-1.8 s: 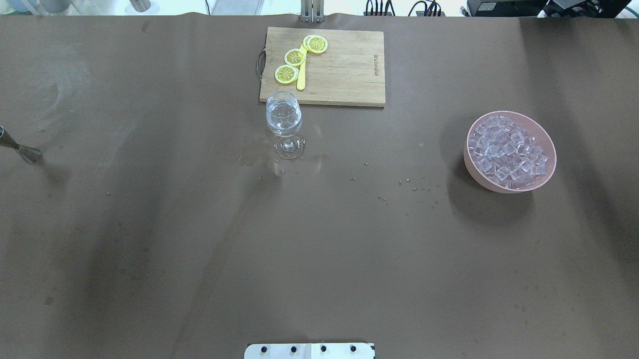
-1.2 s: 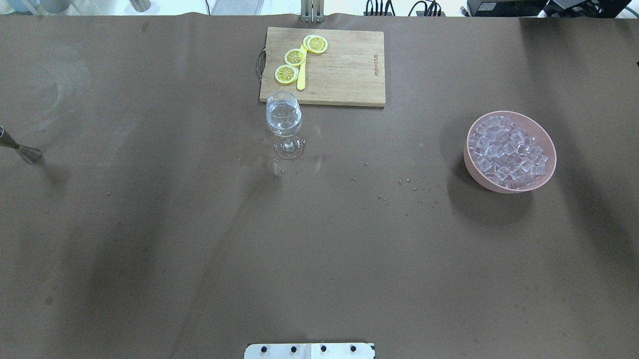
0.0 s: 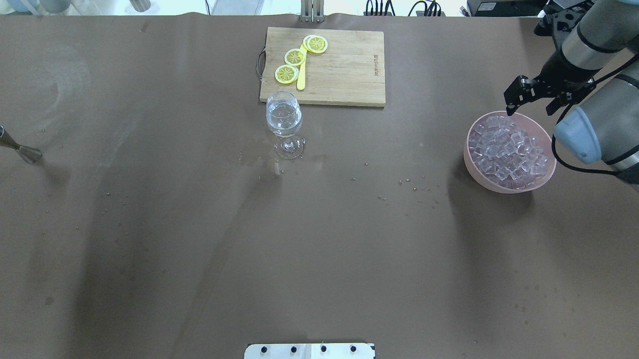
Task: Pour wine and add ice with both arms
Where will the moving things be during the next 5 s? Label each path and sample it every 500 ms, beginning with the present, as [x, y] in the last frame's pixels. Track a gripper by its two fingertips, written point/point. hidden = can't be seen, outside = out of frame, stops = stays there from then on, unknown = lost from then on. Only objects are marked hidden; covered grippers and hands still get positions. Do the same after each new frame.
clear ice cube: [496, 151] [496, 151] [496, 151] [496, 151] [496, 150] [498, 149] [502, 142] [509, 129] [517, 117] [514, 105] [516, 101]
robot's left gripper: outside outside outside outside outside outside/[13, 127] outside/[15, 130] outside/[18, 136] outside/[21, 139] outside/[27, 135] [4, 140]/[33, 134]
robot's right gripper: [504, 122]/[539, 121] [501, 141]/[526, 140] [488, 157]/[511, 157] [485, 163]/[504, 162] [484, 160]/[501, 159] [490, 155]/[500, 155] [495, 147]/[505, 147] [500, 130]/[512, 130] [508, 119]/[519, 119] [505, 108]/[516, 108] [508, 102]/[520, 102]

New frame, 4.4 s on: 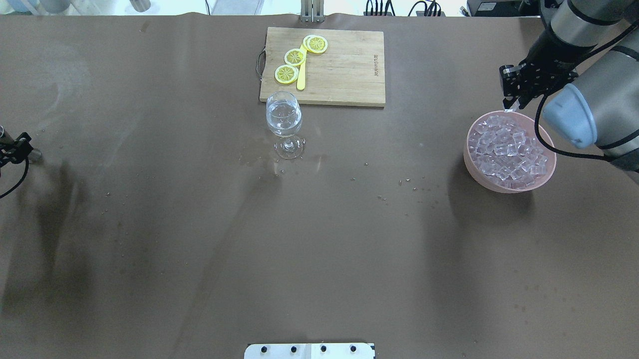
steel jigger: [16, 145] [16, 145] [16, 145] [16, 145] [16, 145] [18, 141] [21, 136] [22, 132] [49, 114] [84, 93] [136, 87]
clear ice cube: [513, 106] [516, 102] [518, 98] [519, 96] [520, 95] [518, 90] [517, 84] [520, 78] [522, 75] [523, 73] [521, 70]
robot's left gripper: outside/[26, 135] [3, 140]/[32, 134] [6, 140]/[32, 135] [7, 142]/[30, 138] [13, 138]/[24, 136] [16, 133]/[24, 132] [28, 131]/[37, 130] [28, 126]/[37, 126] [45, 111]/[55, 112] [85, 89]/[96, 92] [142, 82]/[152, 85]
robot's right gripper: [505, 109]/[516, 109] [508, 102]/[519, 102] [511, 100]/[522, 100] [511, 98]/[523, 98] [512, 98]/[523, 98] [510, 94]/[521, 94] [508, 87]/[520, 87] [512, 79]/[524, 79] [515, 76]/[527, 76] stops

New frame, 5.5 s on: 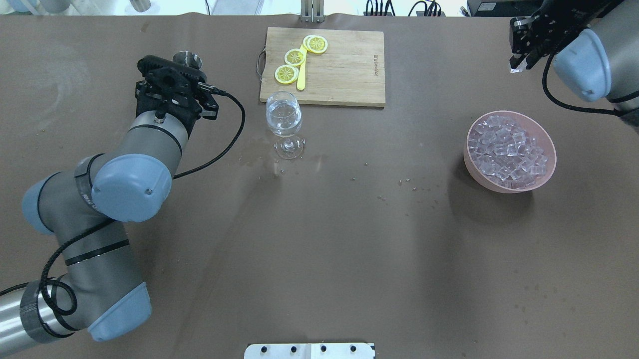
steel jigger: [192, 80] [215, 88] [232, 95] [238, 97] [239, 97] [240, 98] [239, 98] [238, 100] [240, 105] [245, 109] [246, 107]
robot's left gripper: [184, 78]/[194, 81] [208, 85]/[218, 89] [220, 90]/[230, 94] [226, 94]/[235, 98] [234, 91]/[243, 95] [235, 91]/[243, 96] [232, 92]/[239, 97] [230, 90]/[237, 96] [232, 96]/[239, 102] stops

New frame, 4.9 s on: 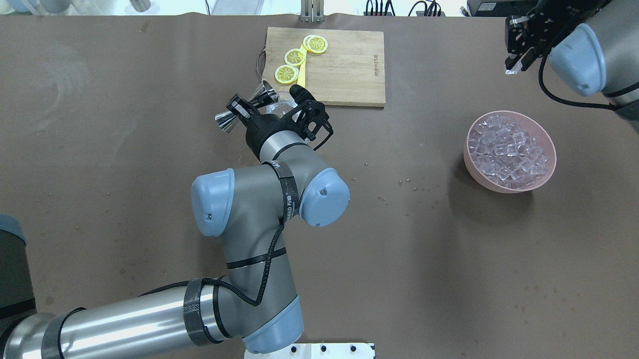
steel jigger: [247, 108] [243, 107] [245, 101] [248, 94] [211, 66] [163, 34] [100, 23] [29, 51] [1, 87] [0, 109] [5, 122]
clear ice cube: [514, 69] [512, 68] [510, 67] [508, 67] [473, 68] [430, 70] [378, 78] [307, 89] [276, 97] [279, 108] [283, 116]
robot's left gripper: [235, 99]/[241, 105] [232, 98]/[238, 105] [234, 96]/[240, 102] [243, 93]/[251, 99] [222, 68]/[232, 72] [152, 35]/[163, 37] [71, 25]/[82, 26] [17, 48]/[26, 48] outside outside [6, 113]/[14, 113]
robot's right gripper: [506, 71]/[518, 71] [504, 70]/[516, 71] [504, 70]/[516, 71] [503, 70]/[515, 71] [474, 65]/[486, 67] [410, 75]/[422, 78] [328, 86]/[340, 89] [278, 96]/[289, 100] [275, 105]/[286, 108] [266, 100]/[292, 109] [285, 81]/[327, 95]

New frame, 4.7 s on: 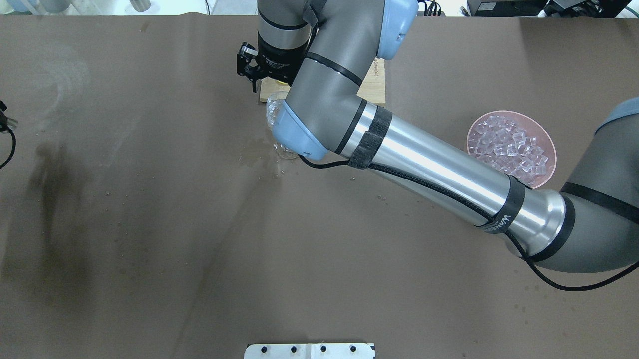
steel jigger: [0, 116] [8, 127] [12, 134] [13, 139] stops
robot's left gripper: outside/[2, 102] [12, 119]/[21, 119] [14, 126]/[23, 126] [17, 130]/[25, 130] [18, 132]/[27, 132] [18, 132]/[29, 132] [1, 135]/[37, 135] [1, 139]/[38, 139] outside/[35, 147] outside/[25, 145] outside/[17, 138]
robot's right gripper: [263, 93]/[300, 105] [321, 75]/[362, 89] [423, 60]/[463, 68] [535, 51]/[576, 55] [629, 71]/outside outside outside outside outside outside outside

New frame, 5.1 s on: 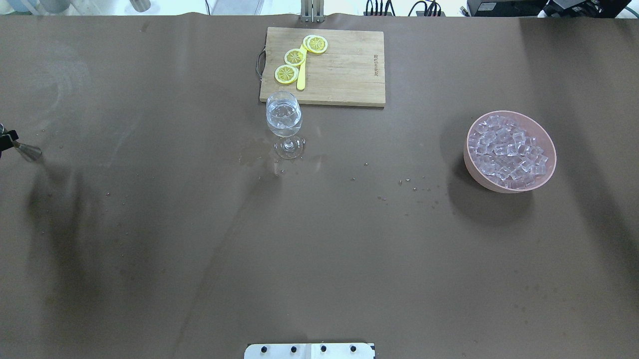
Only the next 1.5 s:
robot's left gripper: outside/[16, 135] outside/[1, 125] outside outside

